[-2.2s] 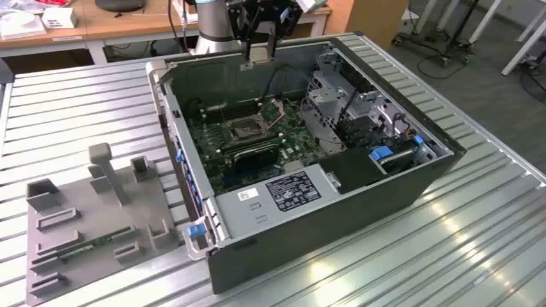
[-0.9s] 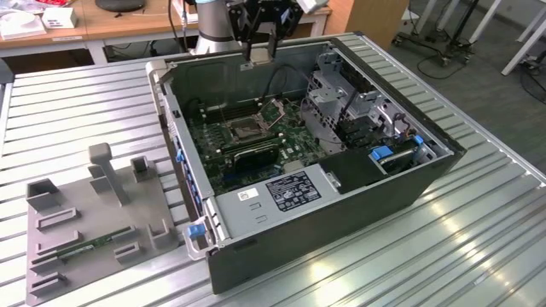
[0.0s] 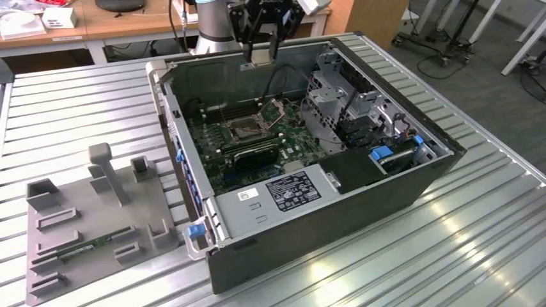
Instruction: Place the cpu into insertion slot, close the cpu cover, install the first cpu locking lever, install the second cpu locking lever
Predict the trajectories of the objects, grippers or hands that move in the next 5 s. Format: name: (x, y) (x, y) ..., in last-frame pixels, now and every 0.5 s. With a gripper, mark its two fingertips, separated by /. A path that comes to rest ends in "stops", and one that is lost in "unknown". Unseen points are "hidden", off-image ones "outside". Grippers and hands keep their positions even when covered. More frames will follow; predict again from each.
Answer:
square silver CPU: (261, 56) (262, 58) (262, 61) (262, 67) (262, 71) (262, 75) (259, 77) (258, 80) (257, 83) (256, 87) (256, 90)
gripper: (270, 64)/(249, 67) (270, 65)/(249, 69) (271, 68)/(250, 72) (271, 73)/(250, 76) (271, 77)/(250, 80) (270, 80)/(250, 84) (268, 83)/(248, 86) (266, 85)/(246, 88) (265, 87)/(245, 91) (264, 91)/(245, 95) (264, 94)/(245, 98)

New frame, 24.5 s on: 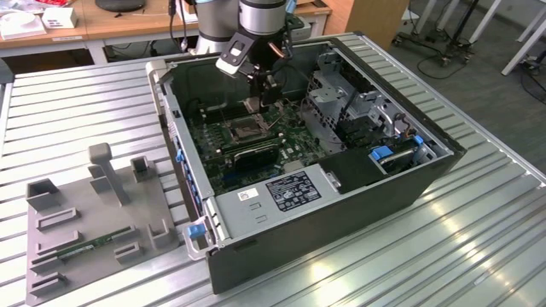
square silver CPU: (253, 105) (253, 106) (253, 107) (253, 108) (253, 108) (250, 110) (249, 112) stops
gripper: (264, 117)/(257, 103) (264, 118)/(257, 105) (264, 119)/(257, 105) (264, 119)/(257, 105) (264, 120)/(256, 107) (261, 123)/(254, 109) (259, 125)/(252, 112) stops

